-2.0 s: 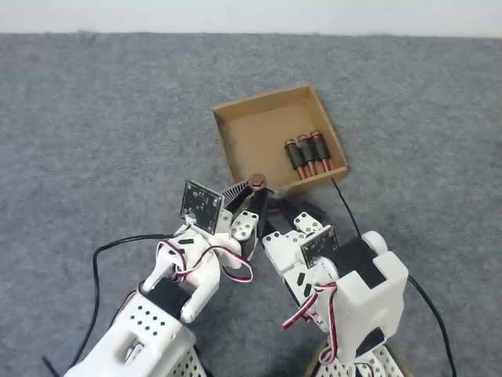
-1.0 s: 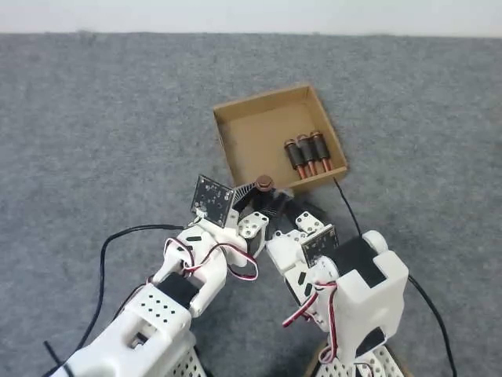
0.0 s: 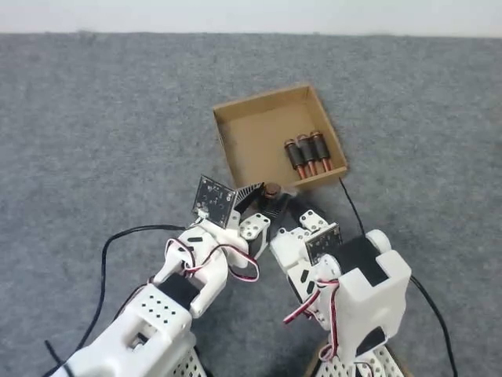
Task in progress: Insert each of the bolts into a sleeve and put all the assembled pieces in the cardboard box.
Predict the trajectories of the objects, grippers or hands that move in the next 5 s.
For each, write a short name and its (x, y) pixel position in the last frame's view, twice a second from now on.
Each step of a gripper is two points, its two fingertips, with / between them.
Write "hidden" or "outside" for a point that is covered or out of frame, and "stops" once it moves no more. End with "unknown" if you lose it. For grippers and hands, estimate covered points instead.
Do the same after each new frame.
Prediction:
copper bolt: (271, 198) (271, 198) (274, 193) (292, 168) hidden hidden hidden hidden (283, 164) hidden (282, 164)
black sleeve: (271, 198) (271, 198) (274, 193) (292, 168) hidden hidden hidden hidden (282, 160) hidden (282, 160)
left gripper: (264, 183)/(288, 195) (219, 186)/(245, 192) (178, 191)/(201, 191) (149, 200)/(156, 201) (143, 204)/(148, 205) (144, 206)/(149, 207) stops
right gripper: (264, 200)/(279, 194) (263, 200)/(280, 194) (266, 194)/(284, 189) (284, 166)/(302, 162) (285, 158)/(302, 155) (282, 156)/(298, 152) (279, 153)/(294, 149) (277, 157)/(292, 153) (275, 161)/(291, 157) (280, 162)/(298, 158) (291, 178)/(309, 174)

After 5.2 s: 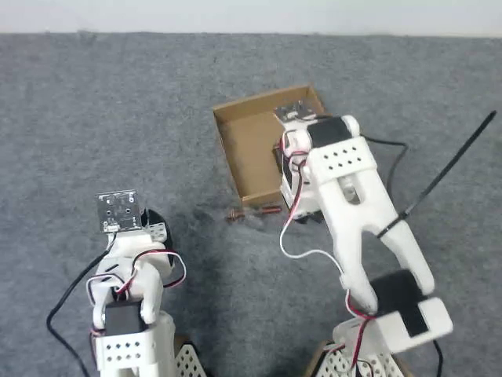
left gripper: (145, 208)/(150, 209) (145, 208)/(150, 209) (145, 208)/(150, 209) (145, 208)/(150, 209) (145, 208)/(150, 209) (145, 208)/(150, 209) (145, 208)/(150, 209) (151, 205)/(155, 206) (160, 201)/(164, 201) (172, 195)/(177, 196) (189, 201)/(200, 201)
right gripper: (295, 188)/(313, 184) (303, 206)/(319, 197) (306, 216)/(321, 202) (307, 217)/(320, 203) (307, 217)/(318, 204) (318, 223)/(330, 213) (329, 229)/(343, 222) (334, 233)/(348, 226) stops

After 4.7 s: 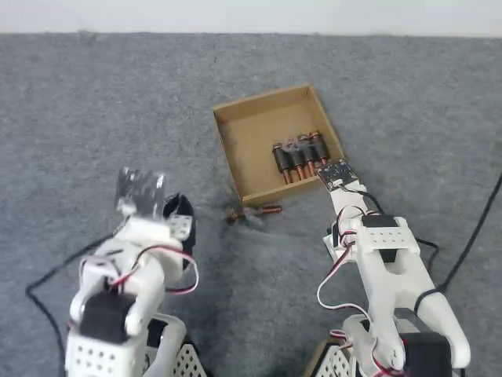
copper bolt: (256, 212) (256, 212) (256, 212) (256, 212) (255, 214) (252, 223) (250, 228) (250, 228) (250, 226) (246, 226) (233, 234)
left gripper: (178, 193)/(183, 194) (196, 206)/(212, 206) (213, 210)/(234, 210) (222, 212)/(242, 212) (227, 213)/(247, 213) (227, 216)/(247, 220) (228, 209)/(247, 213) (230, 215)/(249, 215) (230, 236)/(250, 230) (229, 228)/(248, 218) (222, 225)/(237, 218)

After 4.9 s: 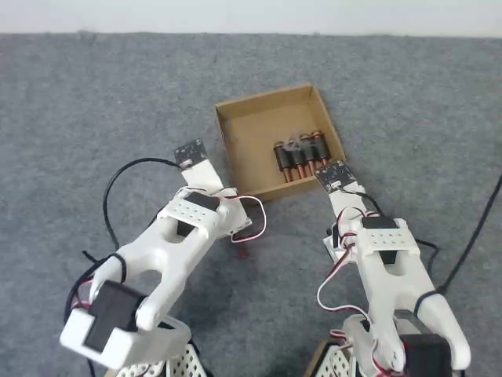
copper bolt: (235, 233) (227, 236) (219, 238) (217, 238) (216, 236) (215, 236) (207, 232) (199, 229) stops
left gripper: (224, 225)/(238, 218) (217, 225)/(233, 220) (211, 225)/(228, 223) (208, 223)/(227, 222) (207, 222)/(227, 220) (206, 222)/(224, 220) (199, 218)/(213, 216) (192, 215)/(202, 213) stops
right gripper: (335, 236)/(349, 230) (335, 236)/(349, 230) (335, 236)/(349, 230) (335, 236)/(349, 230) (335, 236)/(349, 230) (336, 235)/(350, 229) (339, 231)/(353, 225) (342, 226)/(356, 221) (337, 194)/(351, 189) (321, 159)/(336, 155) (298, 141)/(314, 139)

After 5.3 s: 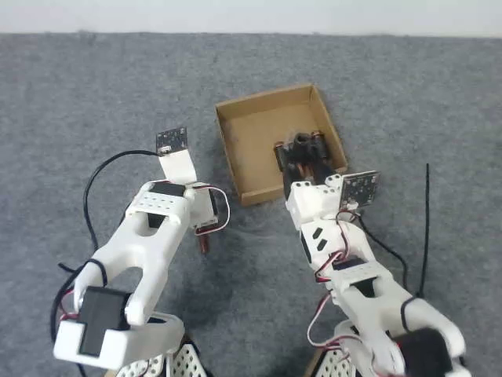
copper bolt: (200, 228) (200, 228) (200, 226) (195, 198) (196, 150) (231, 143) (243, 141) (248, 159) (248, 170) stops
black sleeve: (302, 146) (302, 154) (306, 166) (305, 173) (290, 178) (264, 193) (255, 199) hidden hidden hidden hidden
left gripper: (192, 214)/(202, 212) (192, 214)/(202, 212) (192, 212)/(202, 210) (188, 185)/(198, 182) (190, 139)/(200, 137) (226, 137)/(237, 136) (236, 133)/(249, 134) (240, 150)/(255, 154) (240, 161)/(254, 164) stops
right gripper: (293, 148)/(311, 146) (293, 157)/(310, 154) (297, 169)/(314, 167) (297, 176)/(313, 173) (282, 182)/(298, 179) (257, 198)/(271, 192) (249, 203)/(262, 197) stops

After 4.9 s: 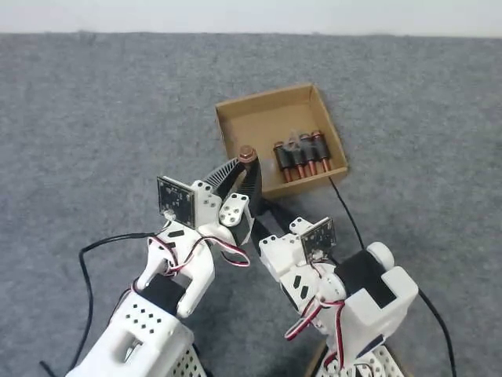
copper bolt: (248, 167) (253, 176) (254, 182) (254, 185) (267, 195) (267, 195) hidden (270, 194) (270, 194) (273, 191) (288, 181)
black sleeve: hidden hidden hidden hidden (266, 196) (267, 196) hidden (270, 195) (270, 194) (273, 192) (288, 183)
left gripper: (240, 158)/(254, 161) (246, 168)/(259, 171) (247, 174)/(261, 177) (247, 177)/(260, 181) (249, 184)/(277, 193) (249, 184)/(278, 193) (252, 164)/(282, 172) (227, 154)/(243, 158) (195, 163)/(200, 164) (171, 179)/(176, 180) (158, 191)/(164, 192)
right gripper: (249, 203)/(263, 196) (249, 203)/(263, 196) (251, 201)/(265, 195) (252, 200)/(266, 194) (260, 199)/(275, 193) (260, 199)/(275, 193) (262, 199)/(276, 193) (262, 198)/(277, 193) (262, 198)/(278, 193) (265, 196)/(281, 191) (279, 186)/(296, 182)

